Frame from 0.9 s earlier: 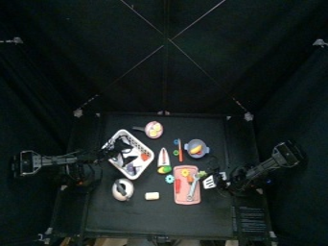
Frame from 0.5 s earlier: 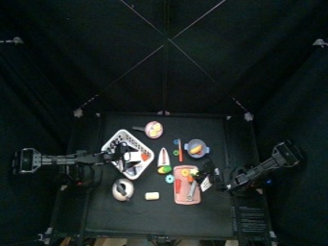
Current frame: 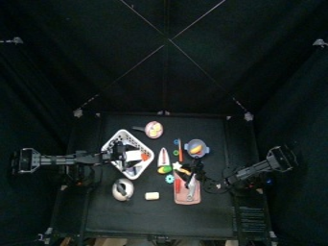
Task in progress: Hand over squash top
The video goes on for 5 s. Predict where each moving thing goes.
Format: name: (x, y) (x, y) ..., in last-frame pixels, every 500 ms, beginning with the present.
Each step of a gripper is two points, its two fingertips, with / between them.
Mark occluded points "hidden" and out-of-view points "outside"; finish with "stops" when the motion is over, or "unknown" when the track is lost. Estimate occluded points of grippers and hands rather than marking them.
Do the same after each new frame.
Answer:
white squash top: (177, 166) (168, 169) (163, 170) (163, 168) (163, 168) (163, 168) (164, 168) (164, 168) (164, 167) (164, 167) (161, 162)
robot's left gripper: (139, 150)/(141, 162) (144, 162)/(142, 176) (154, 162)/(153, 175) (158, 162)/(156, 176) (162, 163)/(161, 176) (161, 160)/(161, 174) (160, 160)/(160, 173) (160, 160)/(160, 173) (161, 160)/(160, 173) (161, 161)/(160, 172) (159, 158)/(159, 168)
robot's right gripper: (176, 173)/(180, 166) (164, 181)/(166, 172) (163, 174)/(167, 166) (163, 174)/(167, 166) (163, 174)/(167, 166) (163, 174)/(167, 166) (163, 174)/(167, 166) (163, 174)/(167, 166) (163, 174)/(167, 166) (163, 174)/(167, 165) (166, 167)/(175, 159)

